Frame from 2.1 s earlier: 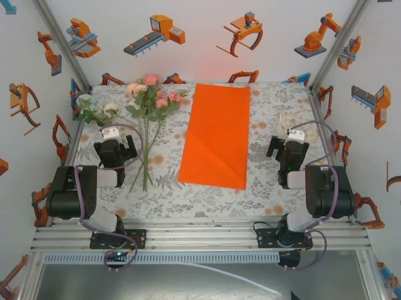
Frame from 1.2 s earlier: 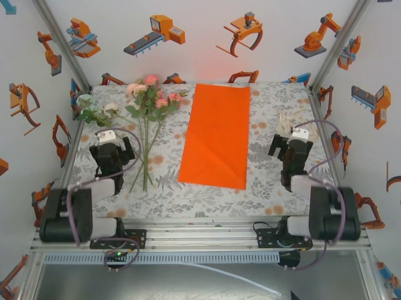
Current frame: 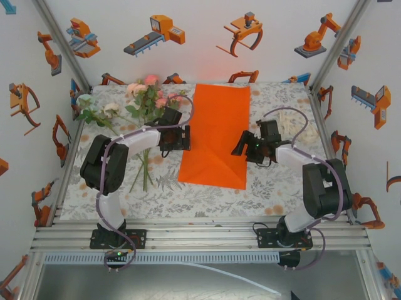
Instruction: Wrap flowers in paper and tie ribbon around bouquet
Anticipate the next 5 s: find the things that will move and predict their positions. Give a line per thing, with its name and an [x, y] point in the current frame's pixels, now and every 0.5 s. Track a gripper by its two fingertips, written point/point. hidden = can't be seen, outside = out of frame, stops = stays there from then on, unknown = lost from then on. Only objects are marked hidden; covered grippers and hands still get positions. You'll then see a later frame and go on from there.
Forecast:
orange wrapping paper: [217, 137] [217, 137] [215, 137] [213, 137] [212, 137] [208, 144] [206, 146] [206, 145] [216, 143] [224, 145] [227, 145]
robot's left gripper: [172, 140]/[187, 140] [182, 127]/[192, 128] [187, 124]/[192, 124] [184, 119]/[189, 119] [183, 123]/[183, 123] [176, 120]/[176, 120] [176, 123]/[176, 123] [169, 122]/[175, 113] [166, 128]/[166, 128] [201, 160]/[201, 160] [196, 154]/[196, 154]
robot's right gripper: [237, 145]/[248, 150] [237, 149]/[245, 153] [234, 147]/[241, 150] [232, 146]/[240, 150] [230, 146]/[239, 149] [198, 159]/[216, 148] [171, 191]/[184, 170] [186, 168]/[186, 168] [228, 147]/[228, 147] [248, 151]/[248, 151] [274, 159]/[274, 159]

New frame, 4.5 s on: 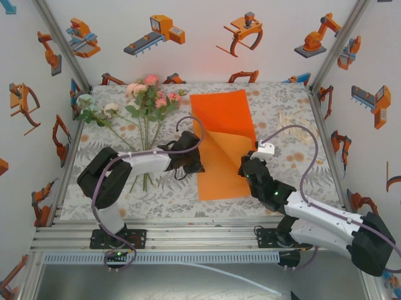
robot's left gripper: [200, 160]/[200, 160] [197, 154]/[197, 154] [163, 142]/[166, 141] [182, 162]/[182, 162] [175, 157]/[175, 157] [159, 134]/[162, 133] [178, 134]/[181, 133] [174, 143]/[174, 143] [166, 146]/[166, 146] [150, 125]/[156, 124] [152, 121]/[160, 122]
robot's right gripper: [248, 151]/[248, 151] [273, 159]/[273, 159] [286, 170]/[300, 179] [279, 151]/[280, 151] [271, 167]/[271, 167] [244, 182]/[244, 182] [270, 152]/[270, 152] [268, 161]/[268, 161] [261, 174]/[261, 174] [258, 155]/[265, 159] [257, 149]/[265, 154]

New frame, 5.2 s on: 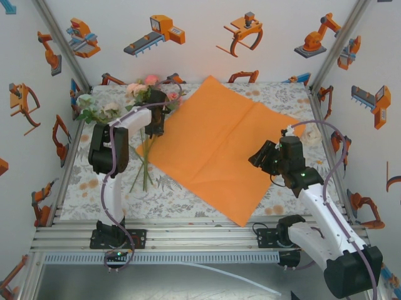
small pink flower stem: [159, 125] [156, 109] [167, 96] [189, 99] [196, 111] [198, 114] stops
cream white flower stem: [130, 129] [130, 129] [130, 129] [130, 129] [130, 129] [130, 129] [130, 129] [129, 130] [118, 118] [153, 96] [200, 98]
robot's left gripper: [152, 125]/[159, 126] [155, 123]/[157, 123] [154, 87]/[156, 87] [191, 108]/[192, 107] [193, 114]/[195, 112] [166, 99]/[173, 96] [129, 119]/[137, 118] [133, 123]/[139, 122] [128, 117]/[131, 116] [130, 84]/[132, 83] [216, 92]/[218, 91]
robot's right gripper: [256, 150]/[264, 155] [257, 147]/[265, 151] [259, 144]/[267, 149] [255, 143]/[272, 152] [254, 148]/[270, 156] [252, 149]/[267, 157] [219, 152]/[234, 155] [215, 150]/[231, 153] [215, 148]/[230, 151] [218, 146]/[234, 149] [225, 147]/[242, 150]

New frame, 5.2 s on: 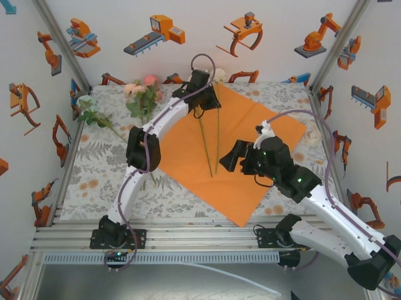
cream white flower stem: [213, 106] [211, 115] stops
pale green flower stem: [108, 128] [108, 128] [108, 128] [108, 128] [108, 128] [109, 127] [90, 92] [166, 87] [210, 89] [208, 100] [207, 105]
robot's left gripper: [216, 97]/[218, 97] [212, 106]/[216, 105] [184, 81]/[190, 81] [118, 118]/[123, 115] [109, 127]/[115, 123] [114, 130]/[116, 129] [95, 100]/[97, 99] [176, 81]/[177, 80] [209, 97]/[210, 97] [205, 110]/[209, 108] [170, 91]/[177, 90]

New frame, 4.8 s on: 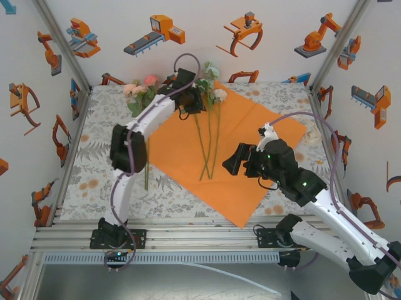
large pink flower stem: [149, 116] [149, 116] [149, 116] [151, 116] [150, 107] [197, 78] [218, 90] [222, 105] [229, 113] stops
robot's left gripper: [197, 102]/[202, 100] [137, 100]/[143, 98] [143, 108]/[149, 108] [147, 113]/[152, 113] [147, 110]/[148, 110] [191, 68]/[191, 67] [223, 93]/[224, 93] [218, 104]/[221, 103] [196, 94]/[203, 93] [110, 139]/[121, 135] [103, 155]/[117, 150]
robot's right gripper: [229, 152]/[246, 154] [226, 152]/[244, 154] [228, 152]/[245, 153] [228, 153]/[246, 155] [225, 152]/[242, 153] [225, 150]/[242, 151] [229, 151]/[246, 152] [230, 152]/[247, 153] [228, 147]/[244, 148] [164, 129]/[177, 126] [142, 139]/[151, 136]

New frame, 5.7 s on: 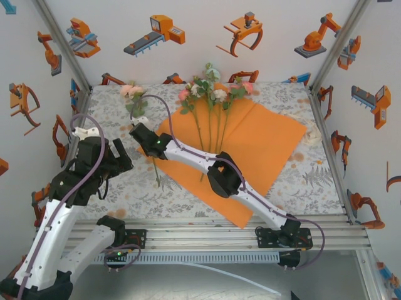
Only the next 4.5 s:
peach flower stem: [140, 121] [134, 122] [175, 115] [171, 140] [171, 140] [171, 140] [169, 133] [229, 101] [239, 106] [235, 110]
robot's left gripper: [99, 157]/[119, 149] [96, 157]/[116, 149] [105, 152]/[125, 145] [115, 151]/[134, 145] [116, 152]/[136, 146] [114, 153]/[136, 146] [114, 153]/[137, 147] [145, 143]/[162, 144] [149, 143]/[166, 144] [150, 151]/[168, 148]
robot's right gripper: [147, 140]/[148, 140] [152, 133]/[152, 133] [182, 121]/[182, 121] [185, 156]/[189, 154] [175, 140]/[182, 137] [169, 131]/[175, 129] [170, 125]/[170, 125] [223, 78]/[223, 78] [243, 102]/[243, 102] [237, 94]/[248, 95]

